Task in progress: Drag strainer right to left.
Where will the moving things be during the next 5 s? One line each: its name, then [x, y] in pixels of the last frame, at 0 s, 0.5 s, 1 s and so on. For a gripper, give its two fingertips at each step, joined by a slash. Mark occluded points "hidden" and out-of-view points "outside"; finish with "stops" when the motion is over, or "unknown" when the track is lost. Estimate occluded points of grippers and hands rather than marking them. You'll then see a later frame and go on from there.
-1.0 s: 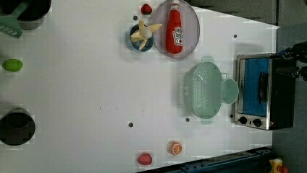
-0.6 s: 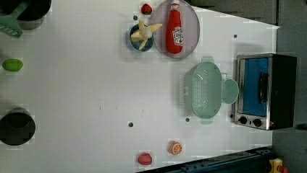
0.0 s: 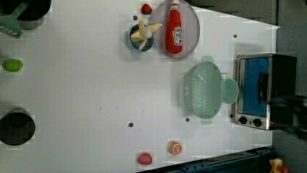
green oval strainer: [203, 90] [203, 90] [203, 90] [202, 90] [202, 90] [192, 90] [182, 91] [169, 90] [155, 89] [139, 90] [127, 92]
black two-finger gripper: [267, 102]/[272, 127] [205, 102]/[214, 121] [198, 82]/[202, 101] [194, 82]/[196, 102] [191, 82]/[191, 102] [177, 83]/[177, 104] [170, 84]/[169, 105] [156, 81]/[156, 104] [139, 79]/[140, 102] [120, 80]/[120, 104] [108, 82]/[110, 107]

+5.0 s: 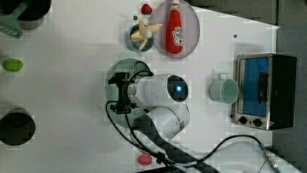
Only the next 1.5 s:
green oval strainer: [128, 92] [120, 92] stops
black two-finger gripper: [108, 82]/[110, 107] [99, 82]/[100, 106] [136, 66]/[140, 93] [180, 48]/[185, 77]

